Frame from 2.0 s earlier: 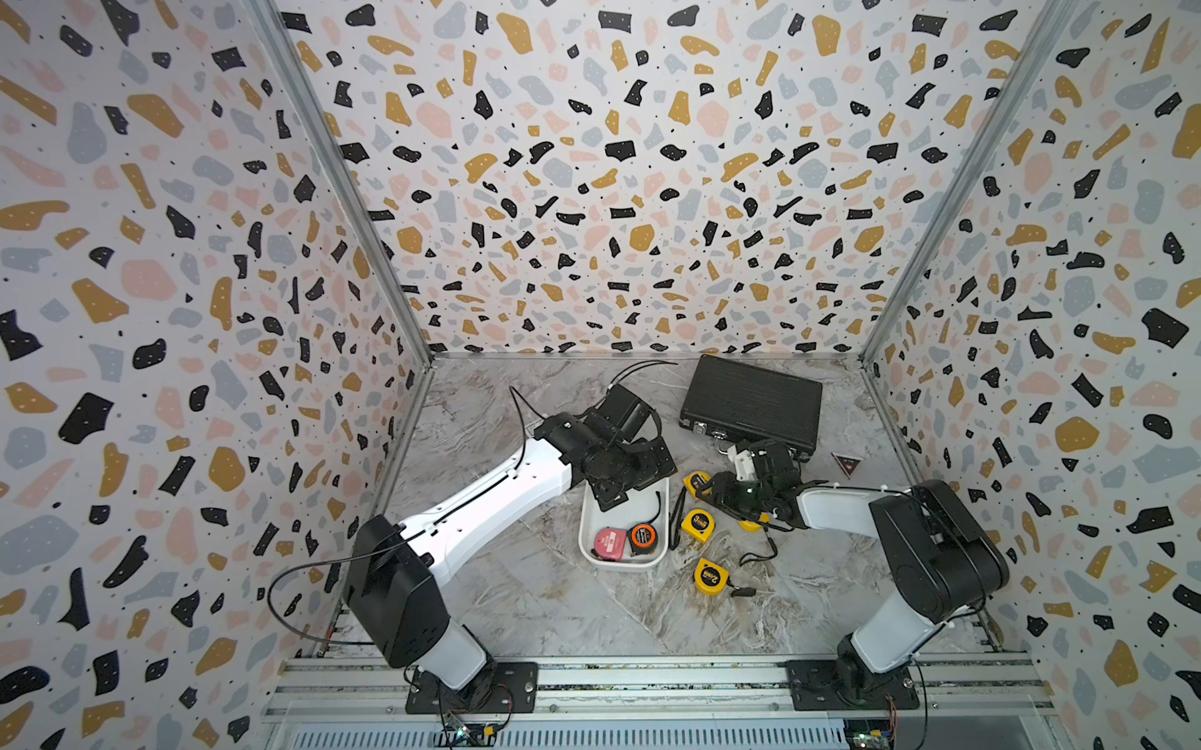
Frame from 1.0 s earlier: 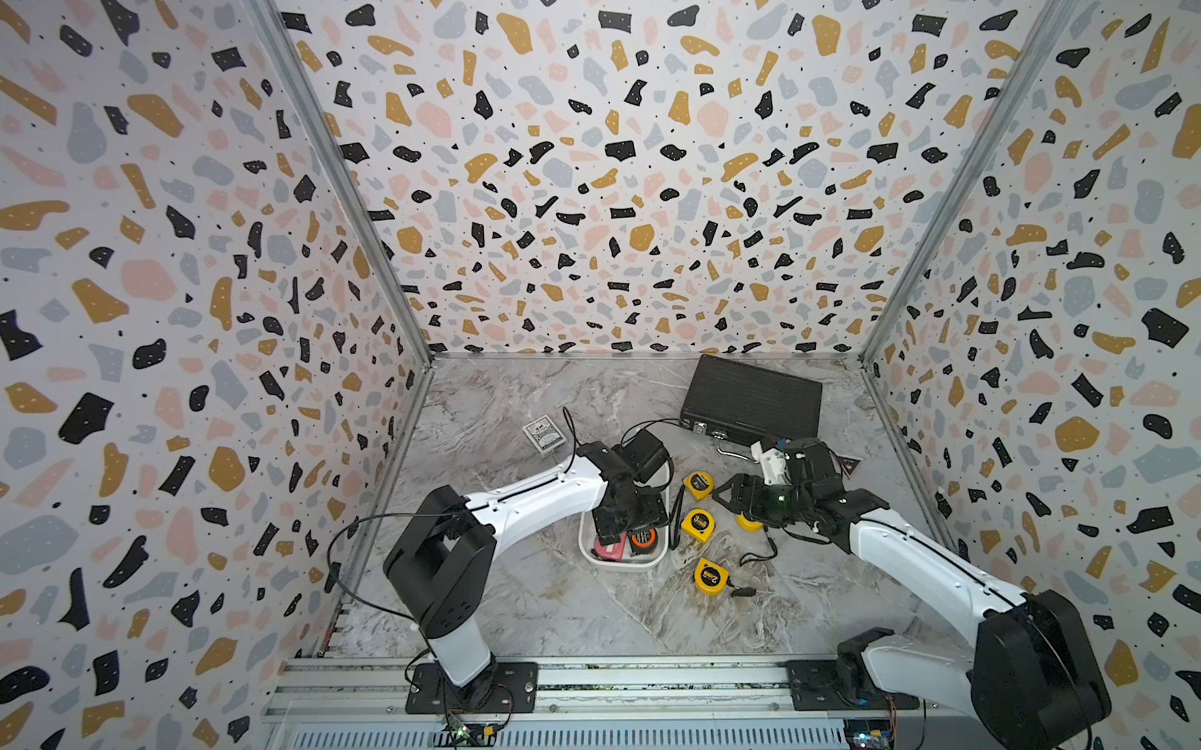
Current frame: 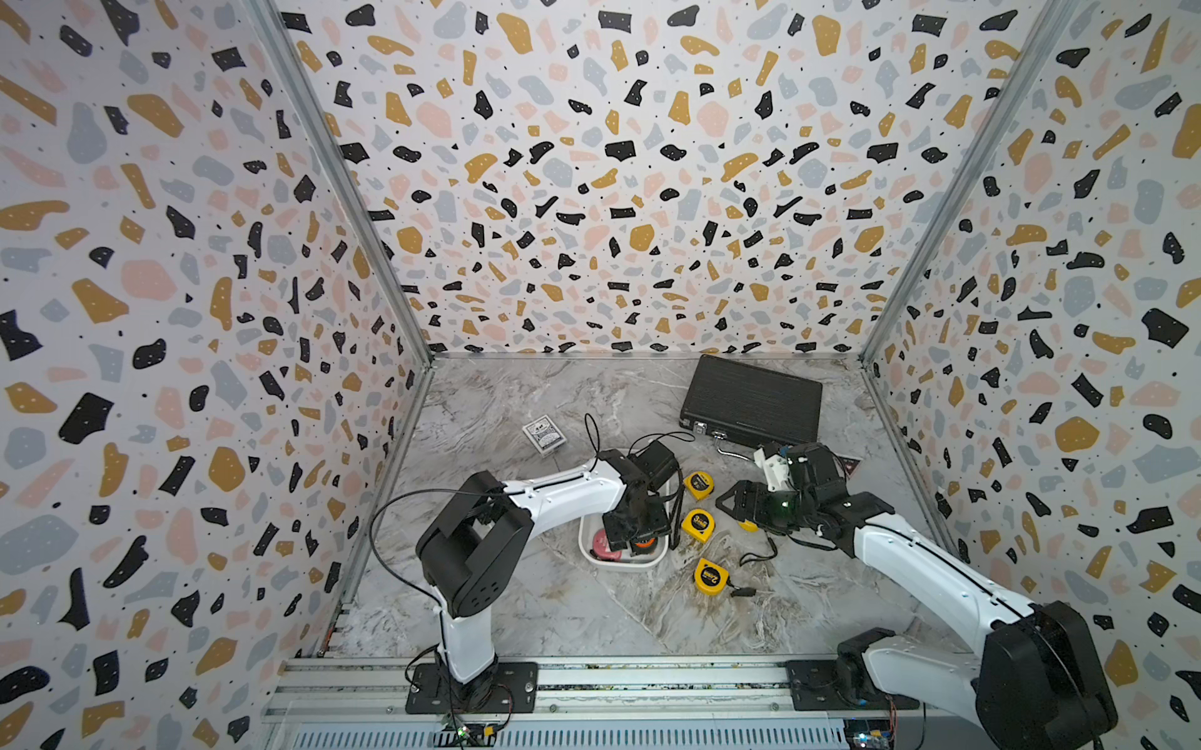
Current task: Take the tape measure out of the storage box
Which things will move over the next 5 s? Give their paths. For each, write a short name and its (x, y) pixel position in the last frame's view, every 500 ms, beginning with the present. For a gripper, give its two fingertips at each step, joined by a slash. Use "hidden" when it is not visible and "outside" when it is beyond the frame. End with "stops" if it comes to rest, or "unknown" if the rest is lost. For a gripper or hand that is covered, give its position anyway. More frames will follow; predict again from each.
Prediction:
orange and black tape measure: (642, 538) (642, 538) (646, 506) (683, 469) (711, 466) (724, 473) (745, 477) (794, 484) (787, 511) (785, 524) (788, 529)
left gripper: (625, 546)/(657, 534) (629, 546)/(655, 534) (634, 516)/(659, 501) (675, 481)/(695, 462) (701, 479)/(719, 457) (711, 484)/(731, 460) (708, 488)/(735, 456) (700, 492)/(730, 458) (689, 503)/(722, 469) (680, 505)/(716, 471) (667, 507)/(705, 478)
right gripper: (715, 502)/(728, 487) (715, 502)/(728, 487) (713, 499)/(726, 482) (713, 489)/(736, 512) (716, 474)/(732, 504) (724, 467)/(732, 495) (743, 467)/(743, 489) (793, 473)/(787, 495) (791, 500)/(782, 522) (788, 512)/(779, 533) (790, 511)/(781, 538)

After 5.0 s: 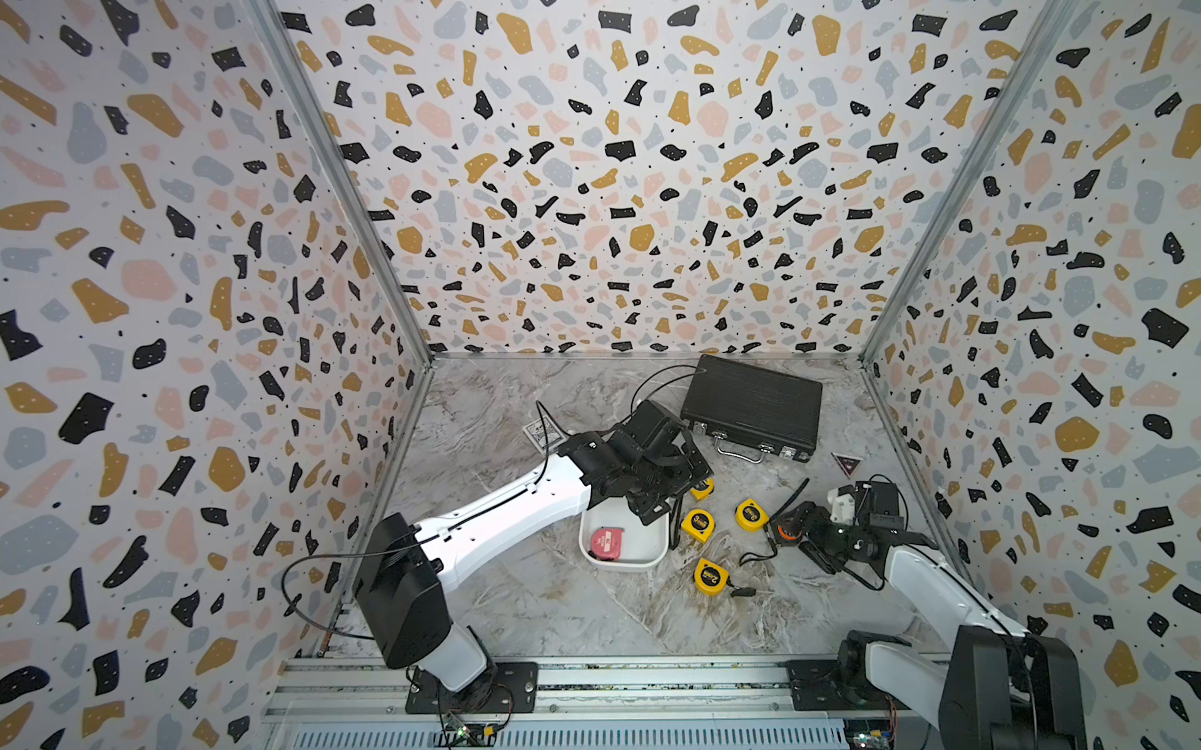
pink tape measure: (606, 542) (606, 542) (606, 542) (605, 545) (603, 546) (604, 546) (608, 546) (608, 546) (609, 546) (615, 545) (630, 529)
left gripper: (670, 506)/(708, 476) (627, 517)/(670, 497) (603, 528)/(650, 527) (593, 539)/(640, 540) (589, 544)/(632, 548) (591, 544)/(625, 549) (593, 544)/(625, 548) (593, 544)/(625, 547) (594, 544)/(626, 547) (600, 543)/(632, 544) (615, 529)/(646, 525)
right gripper: (790, 512)/(781, 538) (794, 506)/(781, 538) (768, 505)/(780, 536) (757, 499)/(774, 532) (751, 497)/(770, 531) (749, 497)/(769, 531) (747, 497)/(768, 531) (745, 499)/(768, 531) (741, 498)/(765, 530) (740, 495)/(764, 527) (732, 498)/(754, 529)

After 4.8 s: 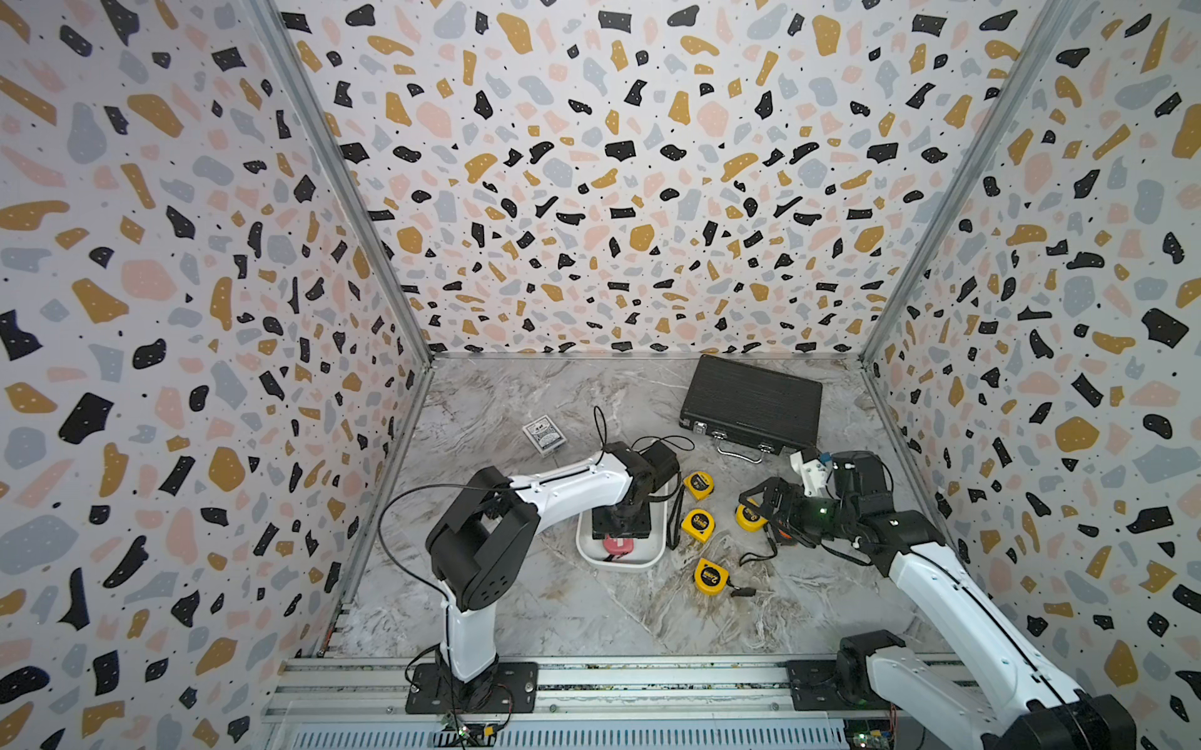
pink tape measure: (617, 544) (655, 498) (689, 477) (704, 477) (719, 501) (736, 530) (738, 545) (739, 553) stops
left gripper: (602, 542)/(634, 542) (641, 504)/(669, 492) (676, 485)/(701, 467) (689, 483)/(712, 465) (677, 495)/(706, 472) (660, 509)/(696, 480) (647, 517)/(687, 489) (636, 523)/(679, 495) (629, 524)/(673, 496) (613, 517)/(659, 490) (568, 499)/(612, 482)
right gripper: (741, 495)/(764, 527) (713, 504)/(734, 535) (700, 490)/(719, 521) (700, 480)/(715, 504) (716, 498)/(723, 520) (737, 524)/(734, 545) (741, 538)/(734, 557) (742, 544)/(735, 564) (744, 544)/(737, 568) (745, 532)/(743, 560) (749, 502)/(756, 532)

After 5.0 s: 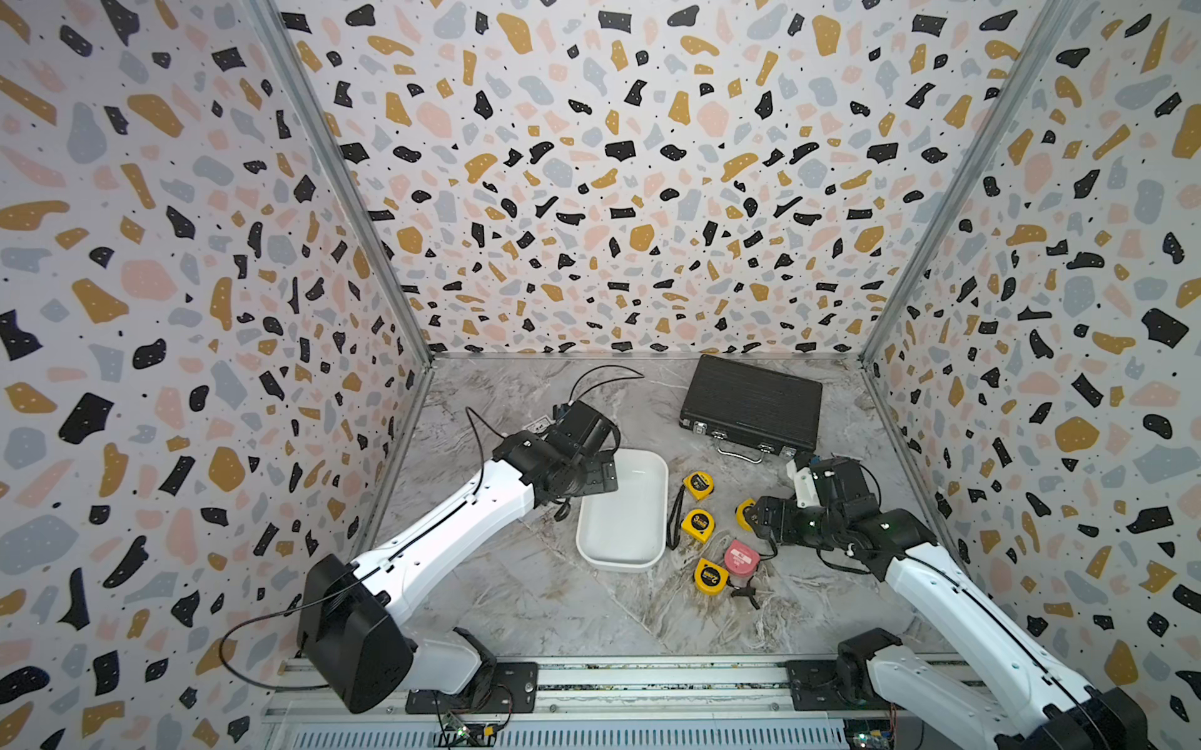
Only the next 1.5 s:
left gripper: (569, 499)/(612, 482) (520, 484)/(557, 480) (501, 479)/(538, 479) (495, 480)/(533, 480)
right gripper: (749, 502)/(756, 532) (784, 467)/(784, 493) (784, 470)/(786, 493) (786, 480)/(788, 502)

